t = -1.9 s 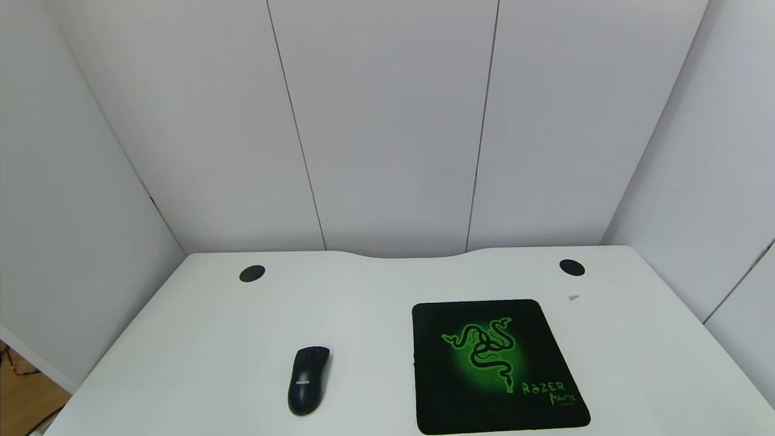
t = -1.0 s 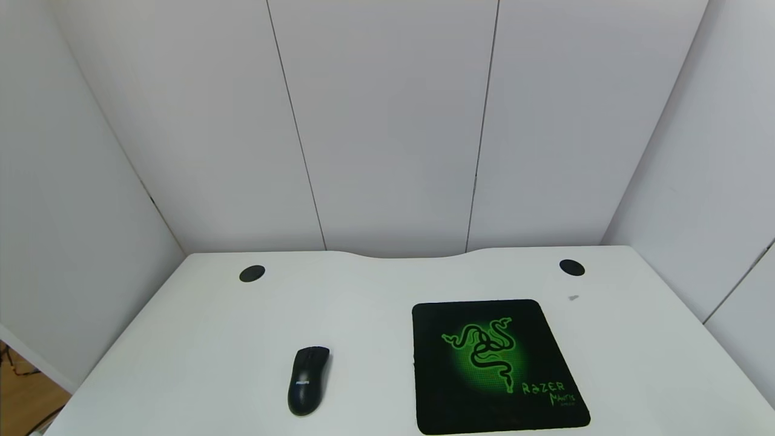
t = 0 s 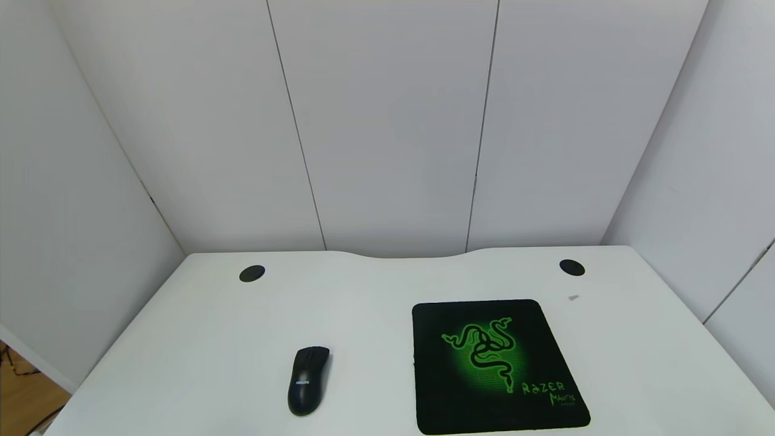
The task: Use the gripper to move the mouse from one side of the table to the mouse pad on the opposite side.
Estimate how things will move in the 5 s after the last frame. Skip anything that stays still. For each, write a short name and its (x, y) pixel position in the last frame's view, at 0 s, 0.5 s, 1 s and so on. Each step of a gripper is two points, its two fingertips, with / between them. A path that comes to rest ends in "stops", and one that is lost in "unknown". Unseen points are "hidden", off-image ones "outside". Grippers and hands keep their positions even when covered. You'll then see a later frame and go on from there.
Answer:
robot's left gripper: outside outside/(52, 386) (42, 353)/(135, 352) (146, 336)/(225, 330) (215, 339)/(284, 336) (246, 359)/(309, 358) (264, 373)/(323, 373) (268, 379)/(326, 375) (278, 379)/(322, 376) (286, 379)/(315, 377) (286, 379)/(315, 376)

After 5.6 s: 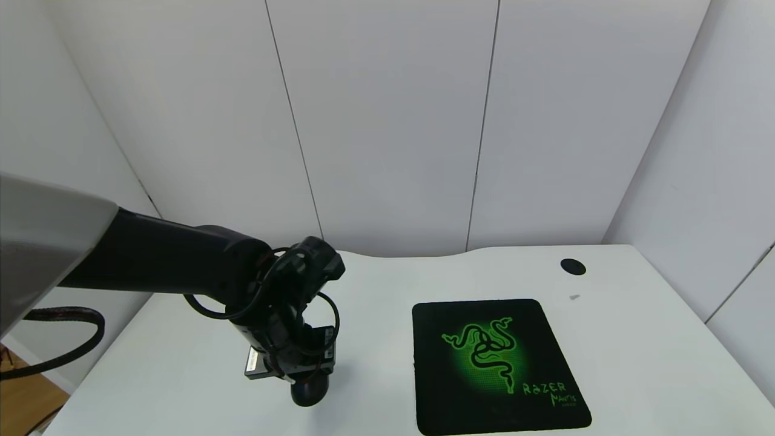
black computer mouse: (314, 369) (354, 365) (394, 360) (431, 368) (457, 379) (469, 390) (467, 386) stops
robot's left gripper: (294, 366)/(325, 360) (342, 355)/(374, 349) (376, 357)/(408, 350) (415, 364)/(446, 358) (442, 377)/(473, 373) (454, 388)/(484, 384) (454, 384)/(483, 381) (451, 379)/(479, 376) (449, 378)/(477, 375) (439, 377)/(483, 371) (436, 377)/(486, 370)

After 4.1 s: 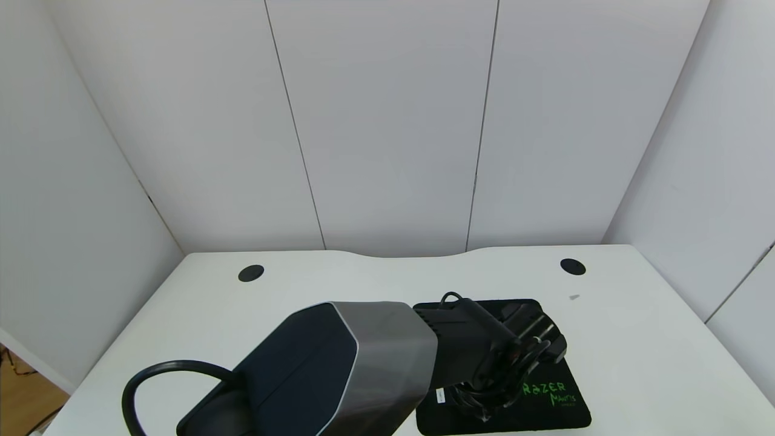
robot's left gripper: (449, 378)/(478, 375) (439, 377)/(483, 371) (436, 377)/(487, 370) (429, 359)/(483, 353) (429, 357)/(482, 350) (428, 357)/(482, 350) (428, 357)/(482, 350) (293, 254)/(344, 242) (77, 273)/(158, 268) outside/(59, 313) outside

